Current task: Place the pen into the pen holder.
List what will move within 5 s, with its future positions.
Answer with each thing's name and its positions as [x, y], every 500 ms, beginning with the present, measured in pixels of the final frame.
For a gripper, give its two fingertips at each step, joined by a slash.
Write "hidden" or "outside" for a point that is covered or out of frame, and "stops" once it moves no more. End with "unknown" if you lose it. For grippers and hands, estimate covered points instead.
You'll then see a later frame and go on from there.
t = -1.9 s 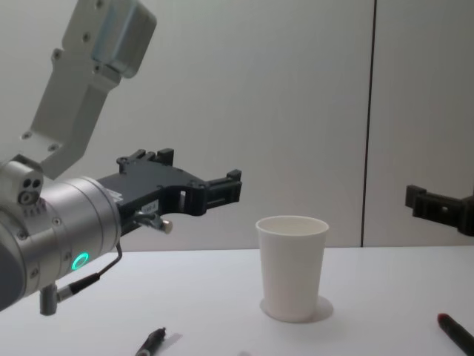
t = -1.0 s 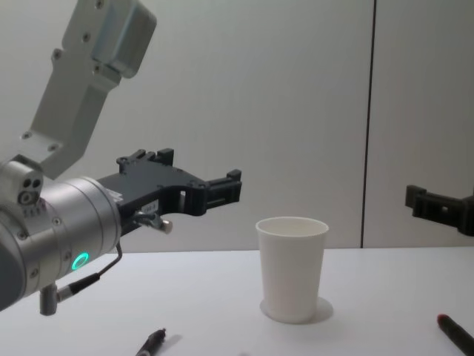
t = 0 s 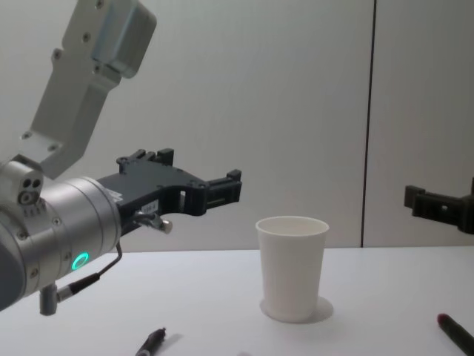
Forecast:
right gripper: [409, 195]/[473, 187] [411, 209]/[473, 205] [417, 231]/[473, 226] [418, 257]/[473, 253] [414, 277]/[473, 273] [427, 291]/[473, 287] [442, 291]/[473, 287] [446, 293]/[473, 289] [436, 302]/[473, 299] [431, 311]/[473, 307] [426, 319]/[473, 314]

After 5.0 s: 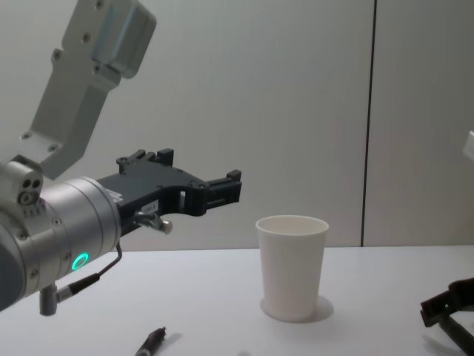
black marker with red ends: [468, 346] [468, 346] [468, 346] [463, 334] [459, 322] [453, 285] [446, 243] [436, 200] [416, 158] [374, 127] [326, 129]
right gripper: [426, 319]/[473, 314] [427, 323]/[473, 318] [433, 329]/[451, 324] [428, 314]/[443, 310] [423, 300]/[436, 296] [415, 259]/[428, 254] [408, 209]/[420, 205] [398, 160]/[412, 156] [382, 116]/[397, 111] [348, 84]/[363, 78] [305, 85]/[320, 79]

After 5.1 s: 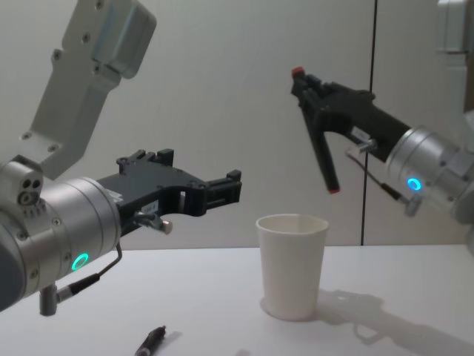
black marker with red ends: [316, 131] [293, 143] [294, 155] [287, 213] [282, 249] stops
right gripper: [296, 87]/[311, 80] [275, 99]/[290, 93] [276, 112]/[291, 105] [276, 120]/[296, 115] [272, 125]/[306, 117] [278, 124]/[323, 116] [310, 122]/[357, 117] [361, 134]/[405, 129] [419, 156]/[454, 152] [460, 179]/[473, 176] outside

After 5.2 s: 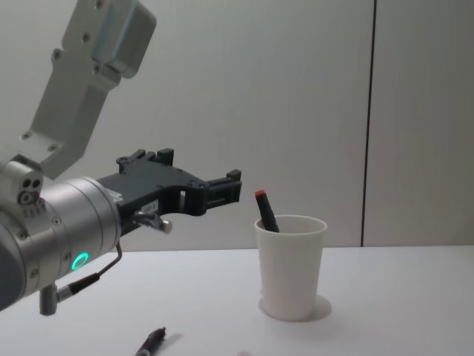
left gripper: [167, 155]/[236, 177] [168, 157]/[236, 179] [151, 185]/[220, 208] [135, 213]/[203, 237] [125, 242]/[195, 267] [111, 271]/[186, 294] [98, 302]/[176, 323] [88, 336]/[165, 354] [80, 347]/[155, 355] [85, 349]/[142, 355] [113, 355]/[131, 355]

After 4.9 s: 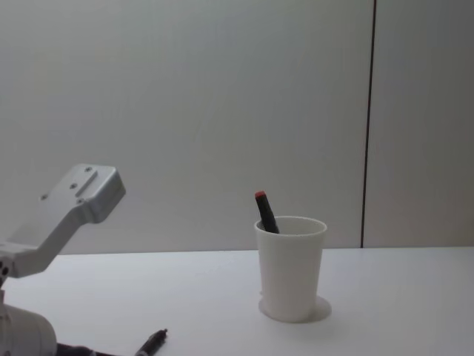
black click pen: [142, 355] [141, 355] [139, 313] [138, 271] [144, 229] [177, 187] [210, 144] [253, 128] [307, 133] [354, 147] [371, 155]
left gripper: [111, 355]/[131, 355] [118, 355]/[130, 355] [122, 314]/[134, 315] [125, 272]/[138, 274] [134, 230]/[147, 234] [165, 189]/[178, 193] [197, 148]/[209, 152] [238, 134]/[252, 138] [291, 139]/[304, 142] [336, 154]/[350, 158] [353, 162]/[366, 166]

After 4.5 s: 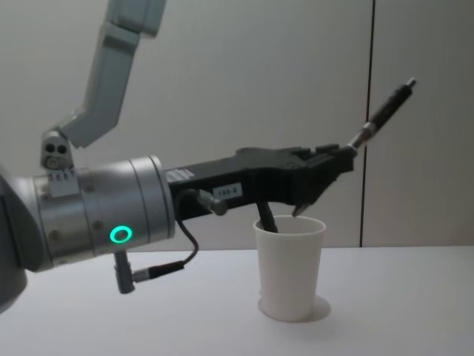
black click pen: [354, 147] [371, 155] [388, 162] [395, 166] stops
left gripper: [336, 154]/[350, 158] [353, 162]/[366, 166] [370, 170]/[383, 173] [377, 173]/[390, 177] stops
right gripper: outside outside outside outside outside outside outside outside [440, 115]/[465, 157] [409, 117]/[444, 160] [390, 121]/[428, 167]

